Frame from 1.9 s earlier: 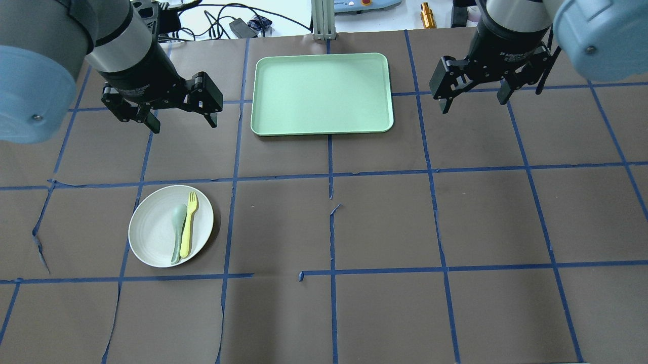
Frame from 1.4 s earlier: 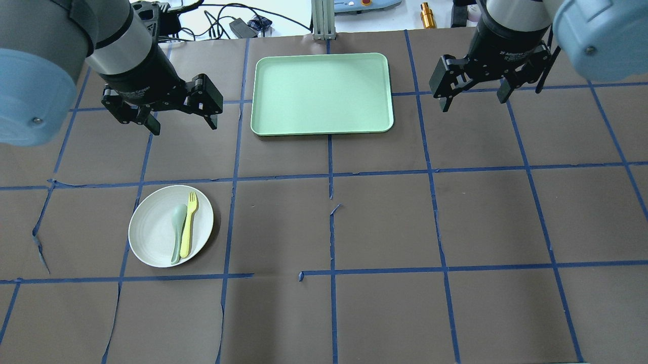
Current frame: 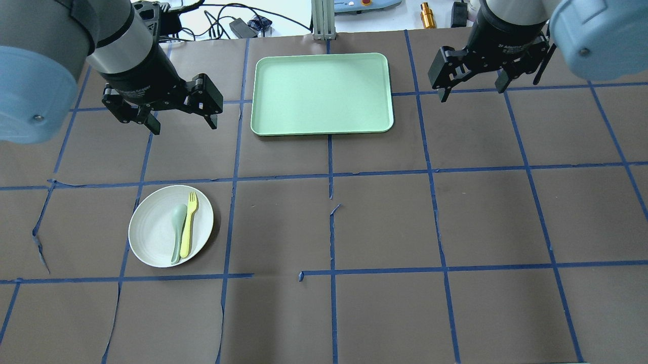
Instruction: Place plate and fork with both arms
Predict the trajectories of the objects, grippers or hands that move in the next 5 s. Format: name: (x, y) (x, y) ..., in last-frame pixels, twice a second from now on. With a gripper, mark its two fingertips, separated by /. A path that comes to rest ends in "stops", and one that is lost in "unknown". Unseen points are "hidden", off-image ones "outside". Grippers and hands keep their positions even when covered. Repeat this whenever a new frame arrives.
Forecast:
white round plate: (171, 225) (171, 225) (171, 225) (171, 225) (171, 225) (170, 226) (173, 221) (192, 189) (212, 157) (251, 123) (299, 88)
yellow fork: (188, 224) (188, 224) (188, 224) (188, 224) (188, 224) (187, 225) (190, 220) (209, 189) (228, 158) (265, 124) (311, 90)
pale green spoon: (178, 232) (178, 232) (178, 232) (178, 232) (178, 232) (177, 233) (179, 228) (198, 196) (217, 164) (254, 130) (301, 95)
robot's left gripper: (161, 130)/(213, 125) (155, 133)/(206, 128) (111, 176)/(156, 170) (100, 209)/(139, 202) (116, 235)/(149, 229) (122, 241)/(144, 236) (132, 237)/(136, 236) (143, 213)/(145, 212) (168, 173)/(169, 172) (215, 124)/(217, 124) (266, 91)/(267, 90)

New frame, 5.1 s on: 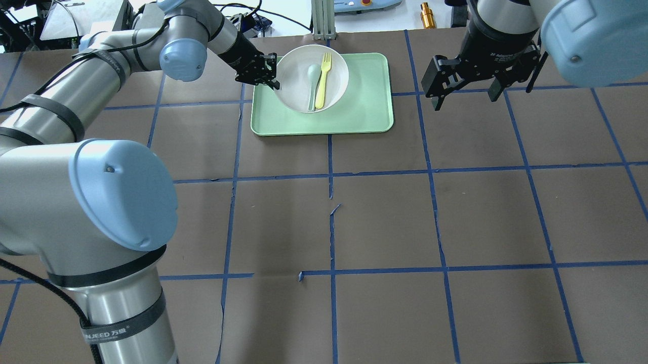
yellow fork: (323, 81) (334, 85) stops
robot's left gripper: (275, 87)/(276, 87) (288, 90)/(289, 90) (287, 90)/(291, 88) (266, 88)/(292, 77) (219, 85)/(255, 76) (172, 108)/(220, 97) (153, 129)/(205, 118) (153, 134)/(204, 131) (155, 130)/(206, 128) (161, 137)/(210, 135) (162, 142)/(211, 140)
robot's right gripper: (437, 105)/(489, 98) (437, 106)/(489, 99) (437, 106)/(489, 99) (437, 106)/(489, 99) (437, 106)/(489, 99) (437, 106)/(489, 99) (437, 106)/(488, 99) (436, 107)/(487, 100) (408, 101)/(456, 91) (361, 74)/(401, 68) (338, 69)/(371, 66)

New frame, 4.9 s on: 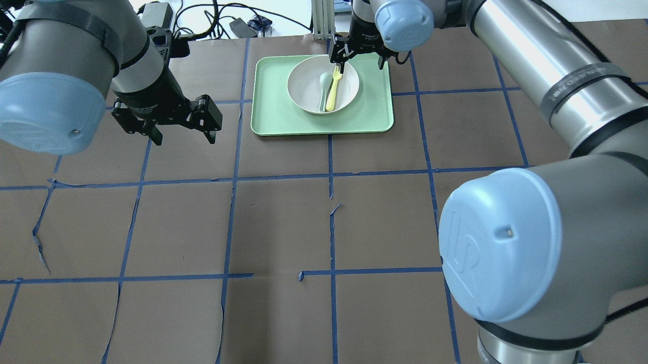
yellow fork: (334, 88) (334, 88) (334, 88) (334, 88) (334, 88) (332, 89) (332, 88) (331, 86) (340, 73) (371, 77) (376, 85)
robot's right gripper: (343, 69)/(378, 66) (332, 68)/(363, 67) (326, 73)/(349, 73) (318, 87)/(338, 86) (323, 94)/(340, 93) (329, 97)/(337, 97) (328, 99)/(337, 99) (330, 99)/(334, 99) (341, 84)/(345, 84) (375, 88)/(379, 88) (376, 97)/(380, 97)

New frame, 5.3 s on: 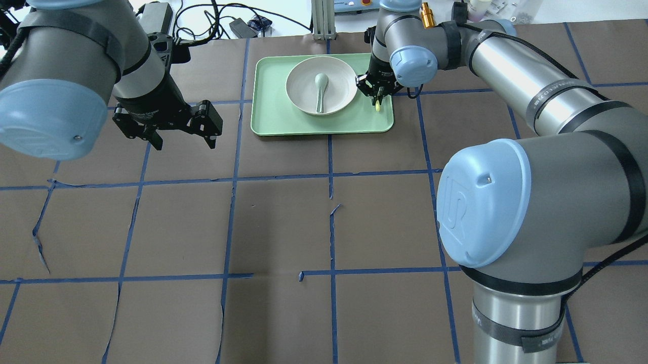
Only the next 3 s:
robot's left gripper: (163, 146)/(212, 144) (163, 146)/(212, 144) (162, 146)/(211, 144) (162, 146)/(211, 144) (161, 143)/(210, 140) (153, 127)/(204, 124) (153, 128)/(204, 125)
robot's right gripper: (376, 101)/(379, 101) (362, 91)/(387, 91) (374, 85)/(411, 83) (400, 93)/(445, 90) (440, 104)/(491, 102) (444, 108)/(496, 106) (447, 107)/(499, 105)

